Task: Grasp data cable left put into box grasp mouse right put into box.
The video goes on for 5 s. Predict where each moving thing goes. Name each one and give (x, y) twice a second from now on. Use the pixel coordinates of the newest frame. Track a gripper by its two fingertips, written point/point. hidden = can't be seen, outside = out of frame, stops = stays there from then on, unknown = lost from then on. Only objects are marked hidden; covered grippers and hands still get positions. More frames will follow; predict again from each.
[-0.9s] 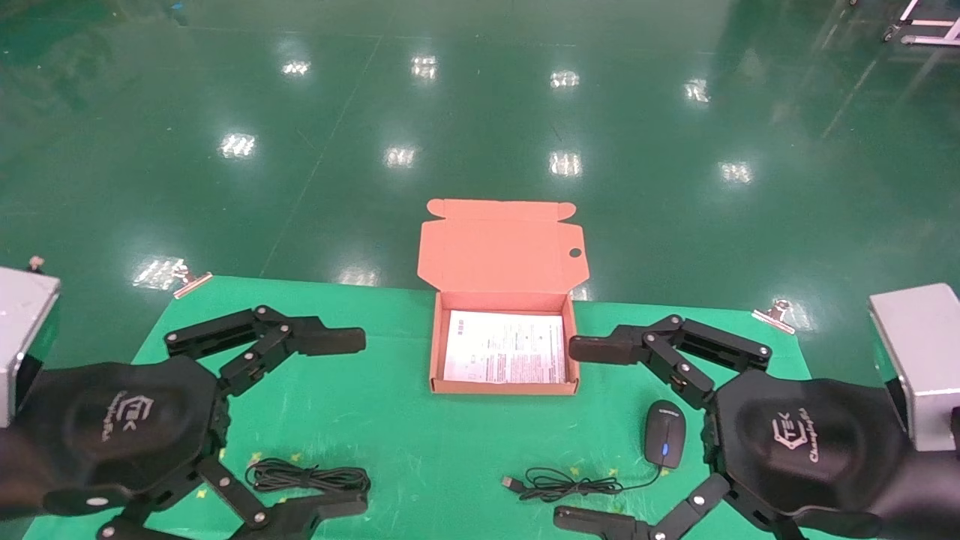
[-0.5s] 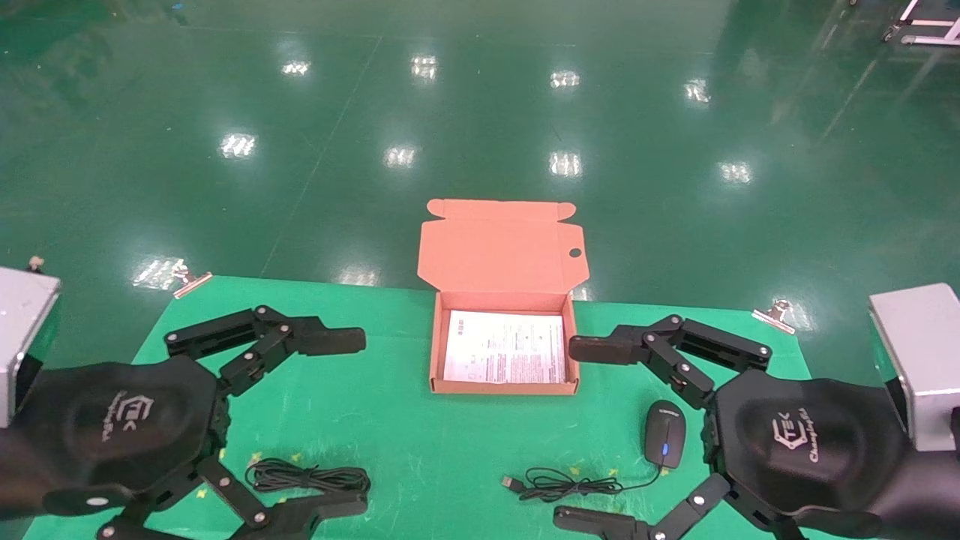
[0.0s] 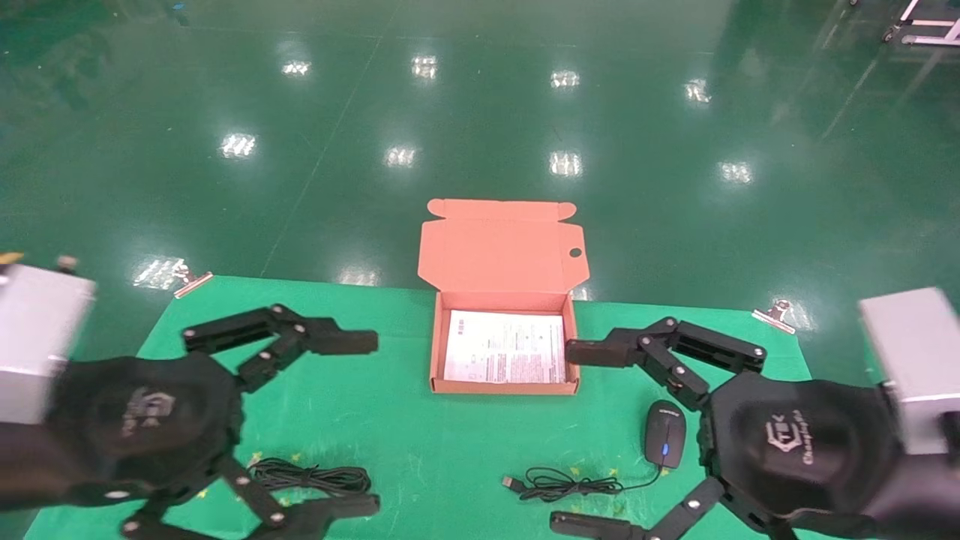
black coiled data cable: (307, 477) (307, 477) (307, 477) (307, 477) (307, 477) (307, 477) (307, 477) (310, 474) (318, 442) (350, 310) (371, 207)
black wired mouse: (663, 435) (663, 435) (663, 435) (663, 435) (663, 435) (663, 435) (663, 435) (663, 435) (655, 416) (618, 320) (582, 247)
robot's left gripper: (367, 494)/(369, 370) (367, 519)/(381, 420) (313, 512)/(345, 439) (311, 521)/(334, 455) (312, 517)/(324, 456) (294, 507)/(306, 449) (296, 504)/(306, 452) (301, 494)/(308, 463) (305, 481)/(307, 471) (318, 392)/(319, 384) (370, 210)/(371, 202)
robot's right gripper: (577, 502)/(581, 379) outside/(569, 451) outside/(612, 467) (645, 535)/(613, 468) (624, 532)/(600, 470) (614, 518)/(594, 459) (610, 513)/(594, 462) (604, 503)/(595, 473) (601, 491)/(599, 482) (630, 368)/(630, 364) (572, 153)/(572, 148)

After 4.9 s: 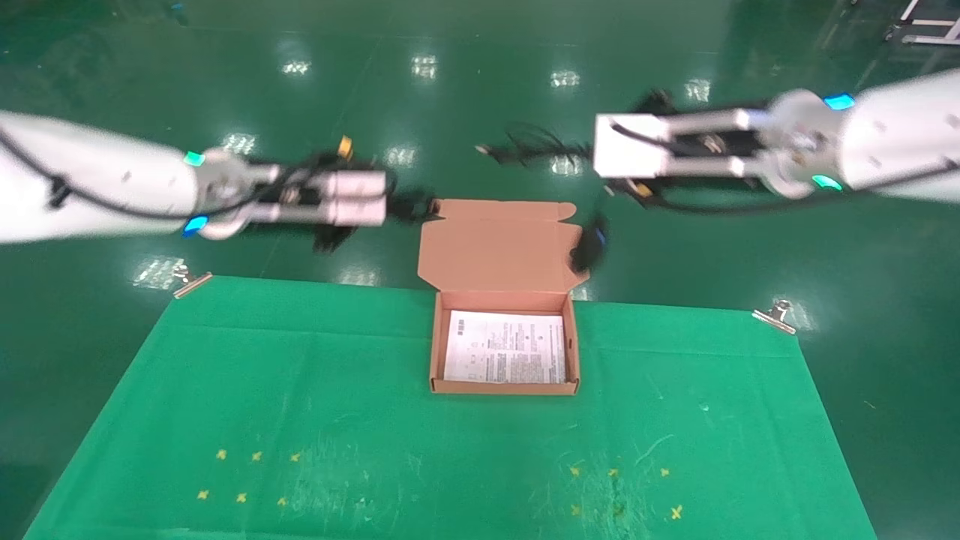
black coiled data cable: (375, 204) (357, 220) (339, 236) (321, 252) (352, 265) (383, 279) (415, 294) (448, 312) (481, 330) (501, 341) (501, 341)
black wired mouse: (588, 243) (559, 263) (530, 283) (501, 303) (498, 327) (495, 350) (493, 365) stops
robot's left gripper: (361, 238)/(361, 230) (384, 171)/(385, 163) (353, 222)/(354, 215) (311, 263)/(311, 256) (308, 265)/(309, 258) (333, 275)/(334, 268) (442, 313)/(443, 307) (482, 337)/(483, 330) (483, 301)/(485, 286) (466, 202)/(466, 165) (441, 277)/(429, 226)
robot's right gripper: (591, 187)/(591, 182) (529, 92)/(529, 87) (512, 155)/(512, 151) (478, 237)/(478, 233) (485, 293)/(485, 289) (511, 309)/(512, 304) (580, 265)/(586, 247) (619, 247)/(632, 203) (612, 222)/(631, 161) (596, 142)/(615, 71) (571, 211)/(595, 147)

